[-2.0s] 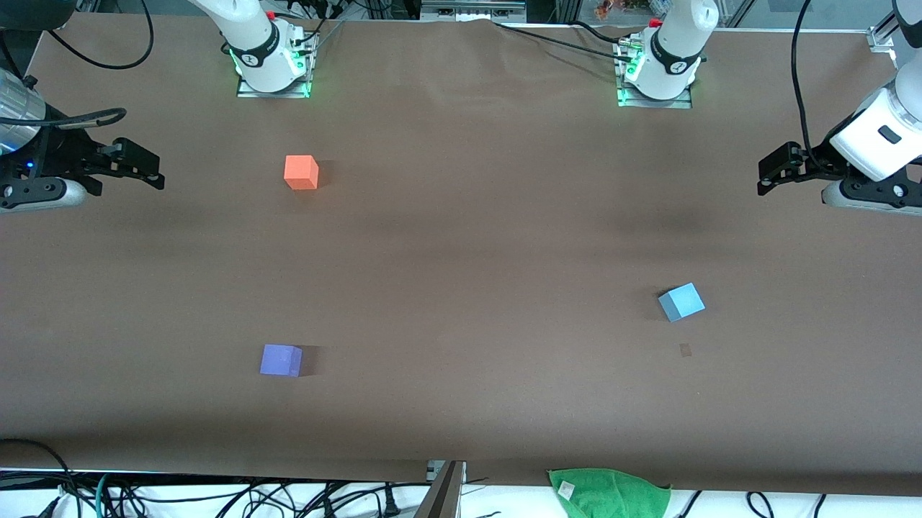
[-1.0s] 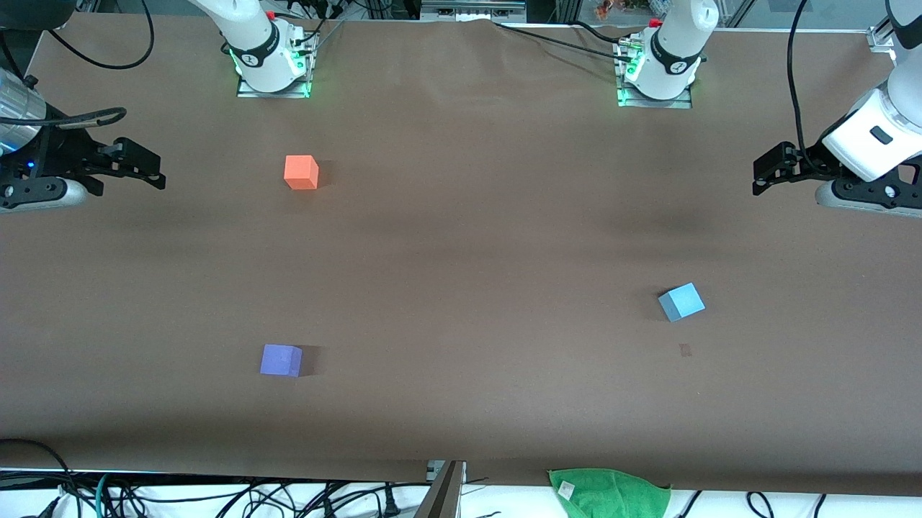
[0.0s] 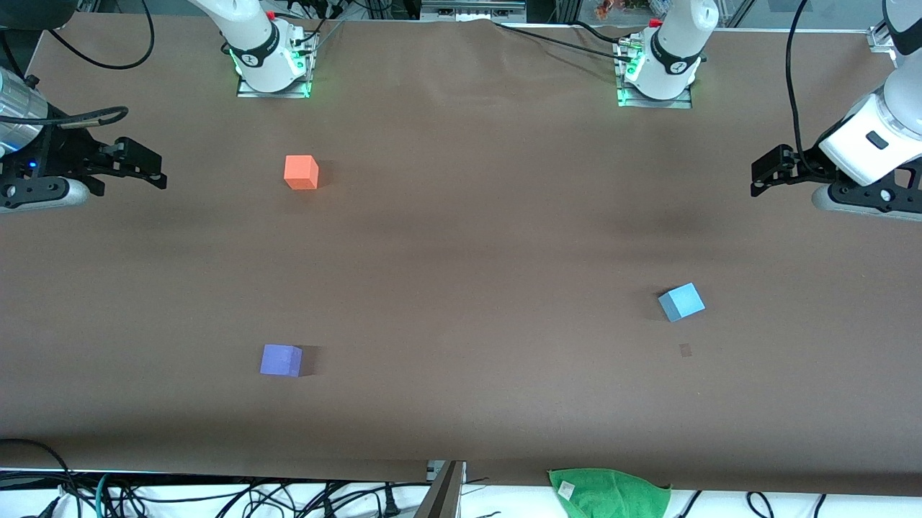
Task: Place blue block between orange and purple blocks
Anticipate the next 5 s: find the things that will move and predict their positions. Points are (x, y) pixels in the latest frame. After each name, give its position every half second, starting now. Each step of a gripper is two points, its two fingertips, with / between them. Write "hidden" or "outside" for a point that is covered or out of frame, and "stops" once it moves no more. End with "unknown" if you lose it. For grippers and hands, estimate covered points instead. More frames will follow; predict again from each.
light blue block: (681, 302) (681, 302) (681, 302) (681, 302) (681, 302) (681, 302) (681, 302) (678, 299) (664, 288) hidden hidden
robot's left gripper: (754, 191)/(812, 199) (754, 192)/(811, 199) (745, 192)/(802, 201) (706, 233)/(757, 239) (686, 275)/(730, 269) (682, 305)/(719, 294) (666, 309)/(698, 299) (672, 308)/(694, 303) (627, 284)/(653, 286) (490, 251)/(515, 252) (435, 244)/(461, 245)

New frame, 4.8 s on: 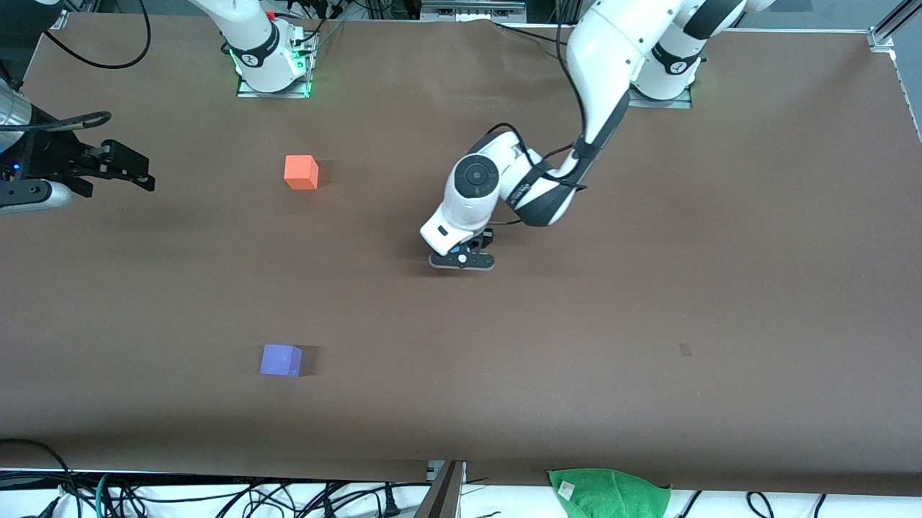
light blue block: hidden hidden (448, 246) (448, 246) (448, 246) (448, 246) (448, 246) (375, 267) (307, 265) (293, 256) (298, 256)
robot's left gripper: (443, 244)/(466, 246) (433, 247)/(472, 249) (522, 231)/(572, 229) (675, 229)/(731, 229) (754, 171)/(815, 171) (733, 180)/(792, 182) (733, 171)/(790, 172) (737, 158)/(796, 159) (731, 162)/(790, 163) (730, 186)/(788, 187) (727, 194)/(783, 194)
robot's right gripper: (94, 191)/(151, 186) (97, 194)/(153, 188) (170, 230)/(217, 224) (270, 239)/(316, 234) (399, 242)/(439, 246) (425, 253)/(462, 257) (437, 249)/(461, 250) (368, 269)/(391, 270) (261, 265)/(285, 265) (278, 259)/(300, 259) (271, 263)/(309, 263)

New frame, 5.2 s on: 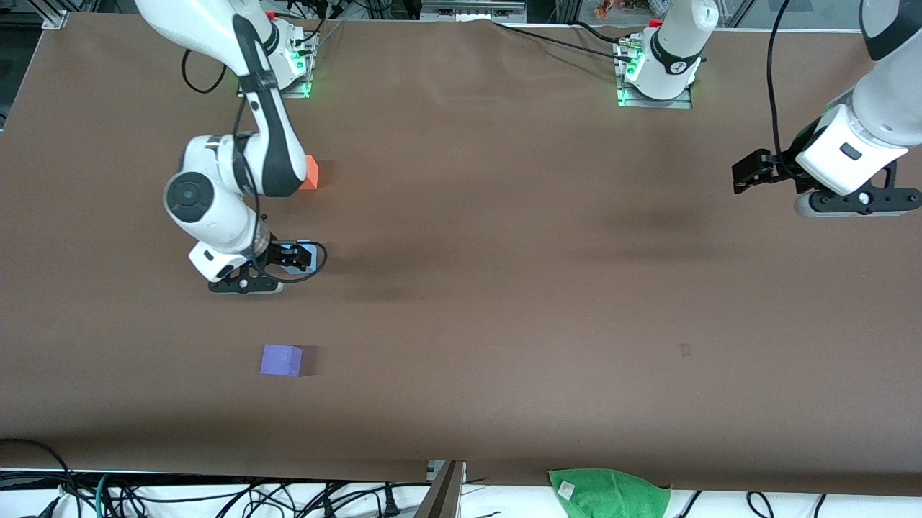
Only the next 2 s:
robot's right gripper: (260, 267)/(301, 267) (215, 240)/(261, 239) (152, 204)/(201, 203) (125, 192)/(177, 189) (112, 171)/(165, 168)

